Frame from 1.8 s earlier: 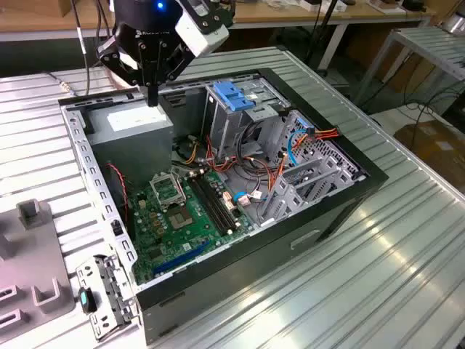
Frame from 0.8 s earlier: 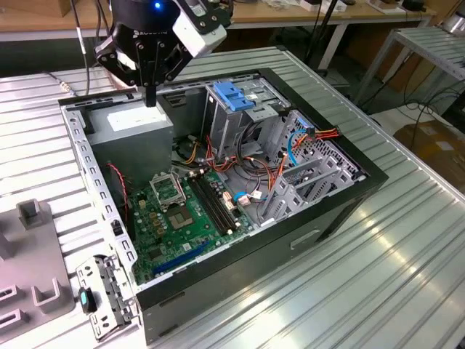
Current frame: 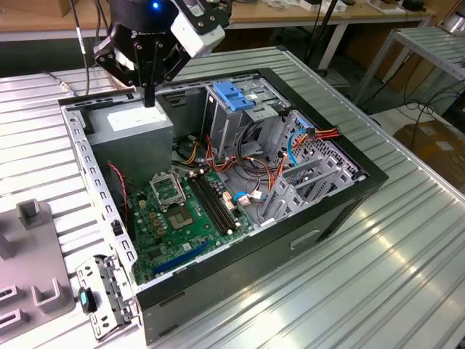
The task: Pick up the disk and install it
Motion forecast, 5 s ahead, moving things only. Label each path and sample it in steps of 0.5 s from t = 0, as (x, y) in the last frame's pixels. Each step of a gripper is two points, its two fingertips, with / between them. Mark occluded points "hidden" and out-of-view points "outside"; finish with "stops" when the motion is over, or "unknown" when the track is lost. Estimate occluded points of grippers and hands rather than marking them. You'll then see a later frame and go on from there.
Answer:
gripper: (150, 105)/(150, 105) (149, 105)/(149, 105) (148, 105)/(148, 105) (146, 106)/(146, 106) (144, 106)/(144, 106) (143, 107)/(143, 107) (141, 107)/(141, 107) (140, 107)/(140, 107) (139, 108)/(138, 108) stops

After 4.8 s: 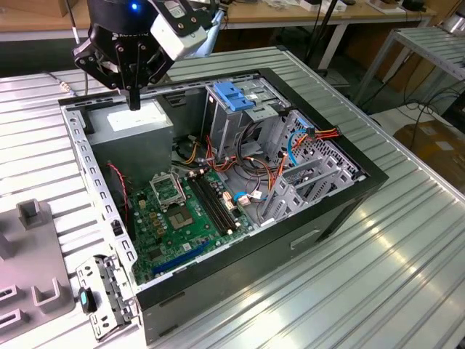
gripper: (137, 108)/(136, 108) (135, 108)/(135, 108) (134, 109)/(133, 109) (133, 109)/(132, 109) (131, 109)/(131, 109) (130, 109)/(130, 110) (128, 110)/(128, 110) (127, 110)/(127, 110) (126, 110)/(125, 110) stops

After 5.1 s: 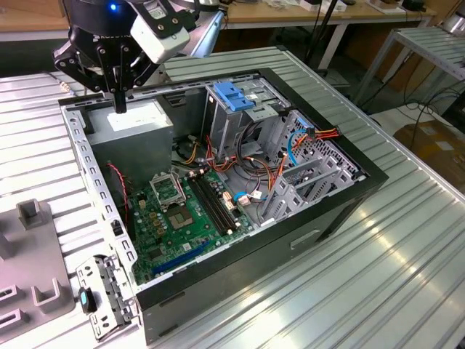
gripper: (123, 111)/(122, 111) (119, 112)/(118, 112) (114, 113)/(113, 113) (111, 113)/(111, 113) (109, 114)/(109, 114) (107, 114)/(107, 114) (104, 115)/(103, 115) (101, 116)/(101, 116) (97, 116)/(96, 117) (95, 117)/(94, 117) (92, 118)/(91, 118)

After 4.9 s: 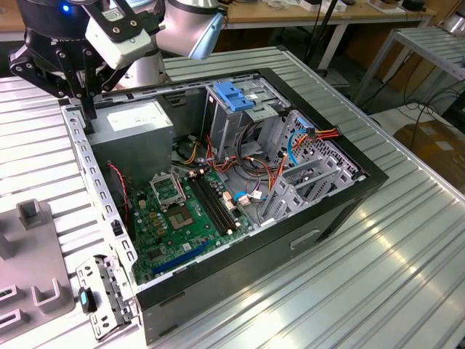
gripper: (92, 117)/(92, 117) (89, 118)/(88, 118) (86, 119)/(86, 119) (84, 119)/(83, 119) (81, 120)/(80, 120) (78, 120)/(77, 121) (75, 121)/(74, 121) (72, 122)/(71, 122) (68, 122)/(68, 123) (65, 123)/(65, 123) (63, 124)/(63, 124)

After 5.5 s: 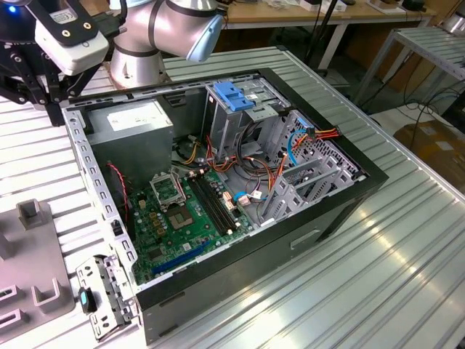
gripper: (61, 124)/(61, 124) (59, 124)/(59, 124) (57, 125)/(57, 125) (55, 125)/(54, 125) (53, 126)/(52, 126) (51, 126)/(50, 126) (49, 127)/(48, 127) (46, 127)/(46, 127) (44, 127)/(44, 128) (42, 128)/(41, 128) (39, 129)/(39, 129)

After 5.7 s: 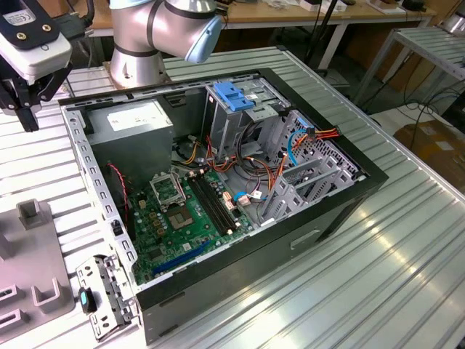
gripper: (35, 129)/(35, 130) (33, 130)/(32, 130) (30, 131)/(29, 131) (27, 131)/(26, 131) (25, 132)/(24, 132) (20, 133)/(20, 133) (19, 133)/(19, 133) (17, 133)/(17, 133) (2, 134)/(1, 134) outside outside

